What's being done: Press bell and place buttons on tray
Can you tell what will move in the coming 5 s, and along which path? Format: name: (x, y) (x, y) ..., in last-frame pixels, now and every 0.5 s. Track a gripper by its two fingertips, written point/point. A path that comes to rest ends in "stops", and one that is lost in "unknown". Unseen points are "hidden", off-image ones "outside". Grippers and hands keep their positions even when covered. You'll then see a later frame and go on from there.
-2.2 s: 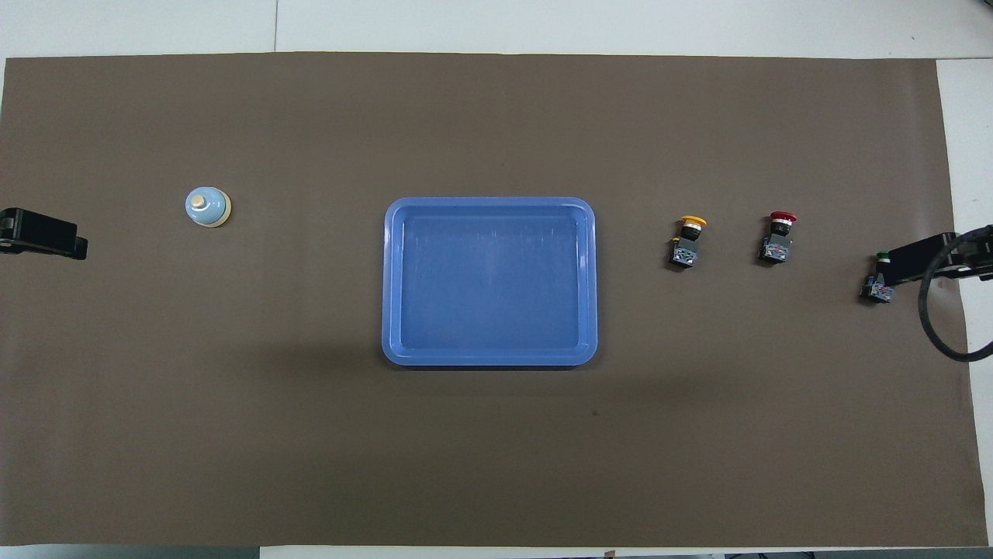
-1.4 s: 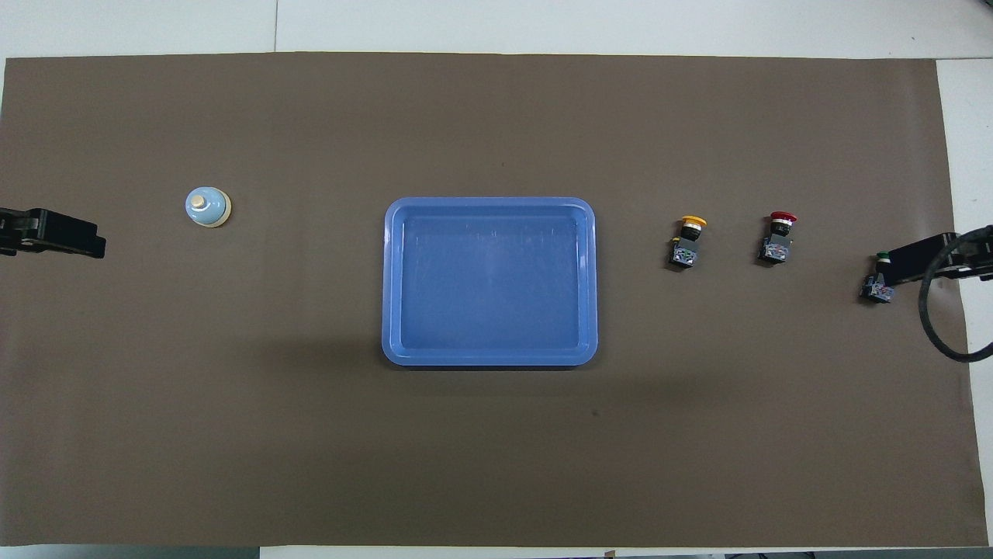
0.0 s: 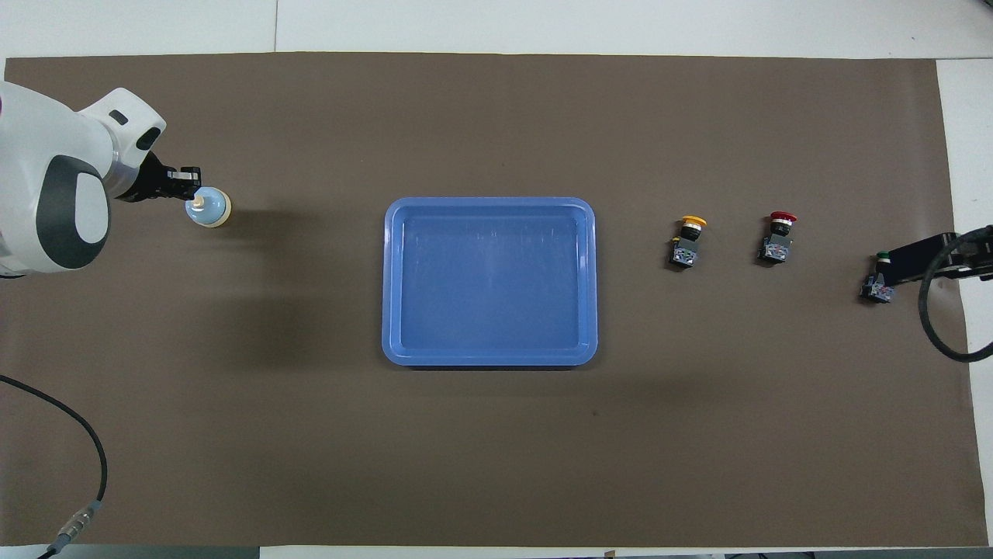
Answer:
yellow-capped push button: (687, 241) (687, 241) (687, 241) (687, 241) (687, 241) (687, 241) (687, 241) (687, 241) (687, 238) (658, 232) (608, 231)
robot's left gripper: (182, 190)/(182, 190) (191, 193)/(191, 193) (188, 198)/(188, 198) (110, 220)/(105, 221) (85, 268)/(3, 278) (89, 285)/(4, 295) (89, 289)/(4, 299) stops
robot's right gripper: (983, 269)/(894, 274) (983, 269)/(894, 274) (983, 269)/(894, 274) outside/(908, 275) (954, 260)/(865, 261) (765, 228)/(698, 220) (713, 222)/(657, 213) (713, 244)/(660, 234) (697, 249)/(668, 244) (692, 233)/(667, 229) (577, 268)/(550, 263)

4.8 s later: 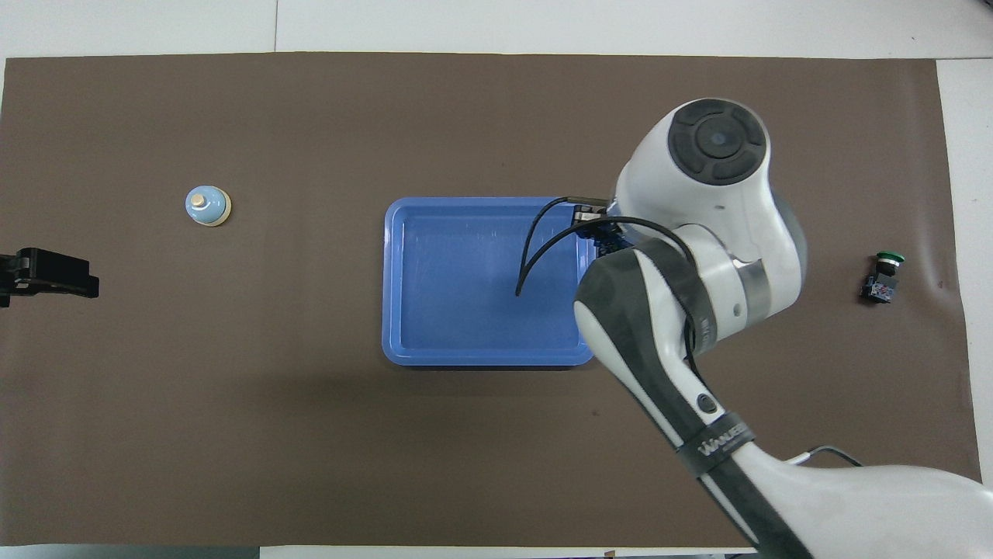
yellow-capped push button: (608, 231) hidden hidden hidden hidden (560, 295) stops
red-capped push button: hidden hidden (777, 238) (777, 238) (777, 238) hidden (777, 238) (777, 238) (777, 238) (771, 236) (688, 216)
robot's right gripper: (623, 243)/(596, 238) (549, 293)/(523, 288) (553, 302)/(529, 297) (565, 302)/(542, 296) (583, 307)/(533, 290) (691, 249)/(631, 227) (828, 233)/(768, 213) (815, 238)/(762, 221) (805, 243)/(754, 231) (787, 241)/(763, 236) (751, 214)/(723, 208)

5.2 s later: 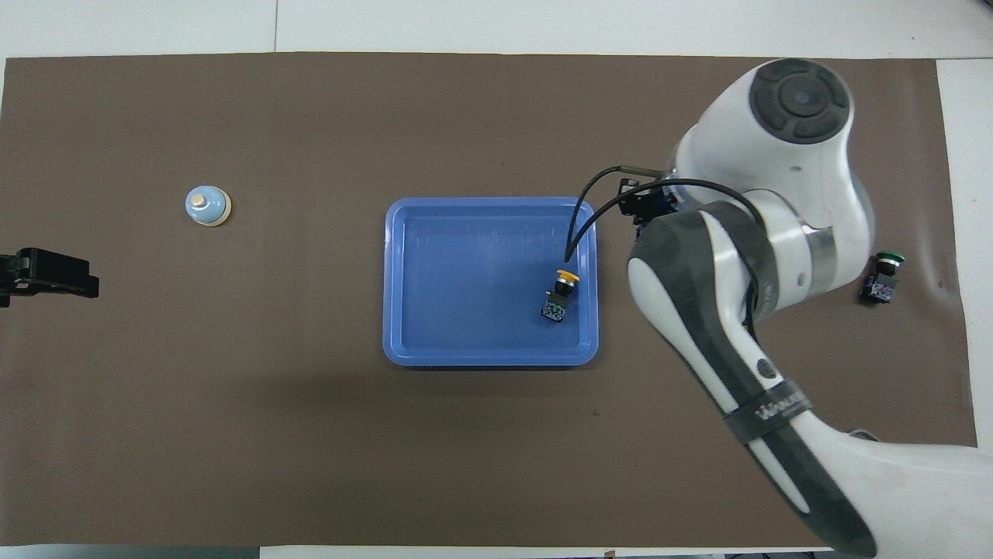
red-capped push button: (650, 206) hidden hidden hidden hidden (506, 286) stops
green-capped push button: (883, 278) (883, 278) (883, 278) (883, 278) hidden hidden (883, 278) (883, 278) (883, 278) (883, 278) (817, 246)
robot's right gripper: (670, 222)/(640, 215) (541, 269)/(513, 263) (510, 278)/(485, 272) (525, 297)/(490, 286) (610, 260)/(552, 233) (801, 223)/(738, 198) (910, 246)/(851, 223) (932, 275)/(877, 255) (917, 282)/(864, 263) (894, 286)/(867, 276) (884, 267)/(860, 261)

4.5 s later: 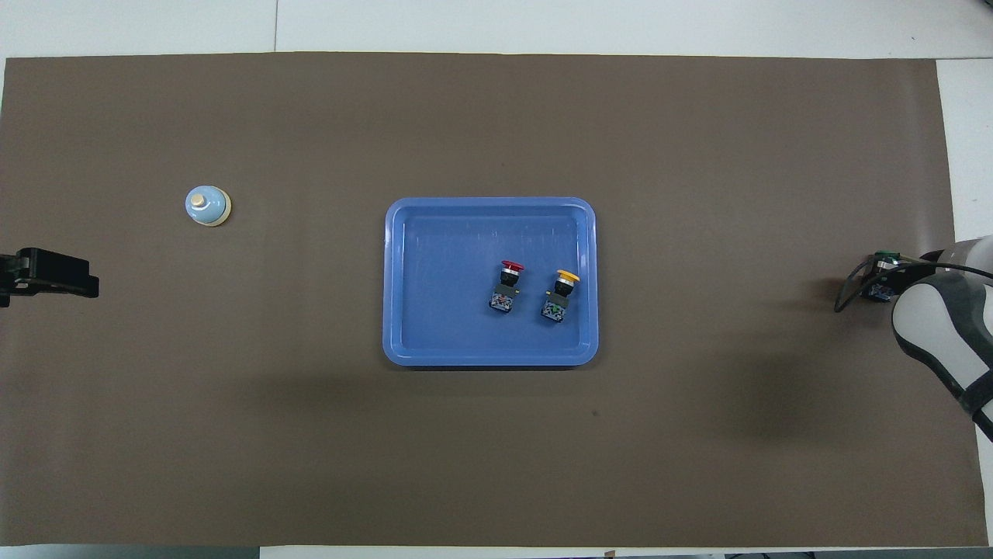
green-capped push button: (883, 278) (813, 244) (735, 212) hidden hidden hidden hidden hidden (458, 312) stops
robot's right gripper: (893, 285)/(868, 277) (882, 264)/(857, 258) (746, 224)/(718, 218) (549, 276)/(522, 267) (471, 288)/(447, 280) (470, 308)/(447, 302) (474, 322)/(442, 312) (489, 320)/(434, 299) (628, 242)/(563, 216) (789, 220)/(712, 210) (938, 247)/(850, 249)

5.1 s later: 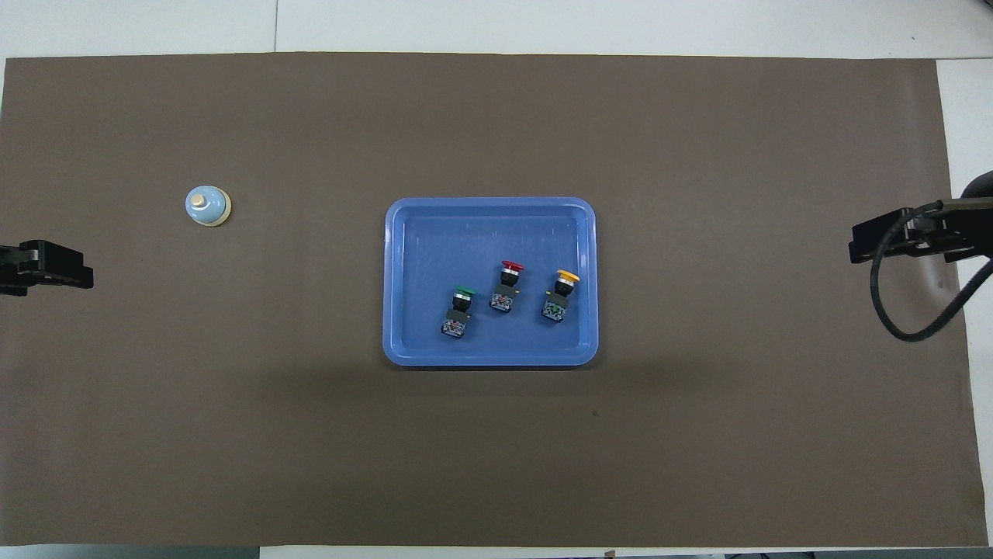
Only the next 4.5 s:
robot's left gripper: (78, 279)/(10, 288) (112, 222)/(111, 222) (164, 190)/(163, 190) (173, 186)/(172, 186) (185, 191)/(185, 191) (188, 191)/(187, 191) (159, 190)/(158, 190) (95, 212)/(58, 217) (81, 250)/outside (99, 262)/(16, 273)
robot's right gripper: (949, 250)/(859, 251) (969, 254)/(879, 253) (966, 254)/(877, 253) stops

